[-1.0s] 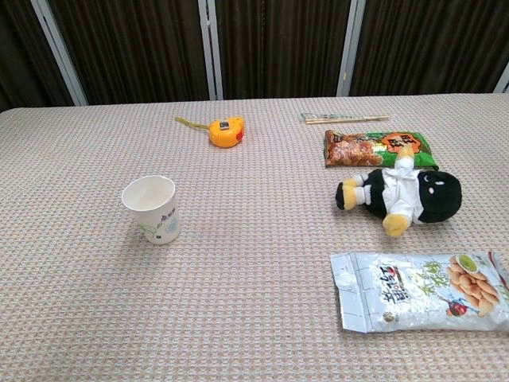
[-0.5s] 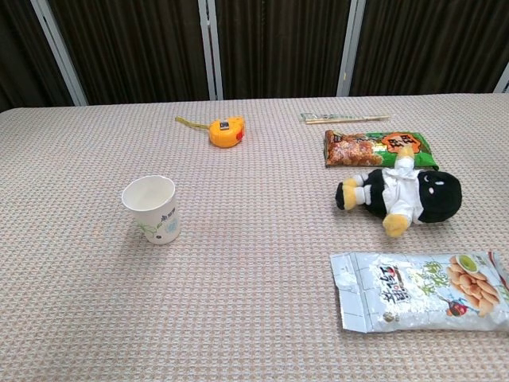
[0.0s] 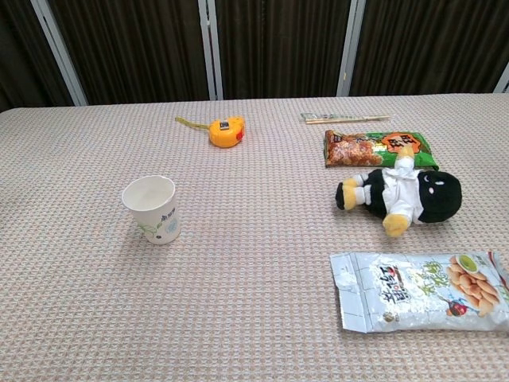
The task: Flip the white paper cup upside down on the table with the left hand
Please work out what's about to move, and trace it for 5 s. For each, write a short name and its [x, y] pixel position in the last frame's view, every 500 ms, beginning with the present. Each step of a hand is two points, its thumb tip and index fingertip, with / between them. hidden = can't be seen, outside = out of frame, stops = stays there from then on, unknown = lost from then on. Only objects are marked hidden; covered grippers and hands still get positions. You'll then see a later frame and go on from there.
white paper cup: [154, 209] [154, 209] [156, 209] [166, 208] [151, 208] [95, 207] [91, 209] [90, 210] [110, 200] [156, 202] [154, 219]
left robot hand: outside [76, 208]/[111, 147] [128, 213]/[151, 166] [155, 218]/[164, 181] [143, 217]/[146, 181] [84, 230]/[104, 186] [86, 230]/[112, 168] [101, 236]/[119, 195] [127, 222]/[135, 186] [171, 212]/[168, 175] [154, 226]/[151, 186]

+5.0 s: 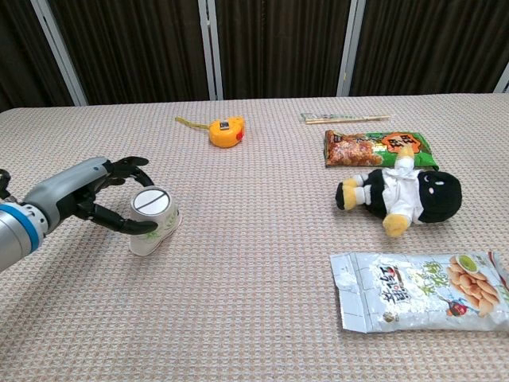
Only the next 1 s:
white paper cup: [154, 220] [143, 214] [143, 214]
left robot hand: [156, 226]/[153, 188] [122, 233]/[126, 159] outside

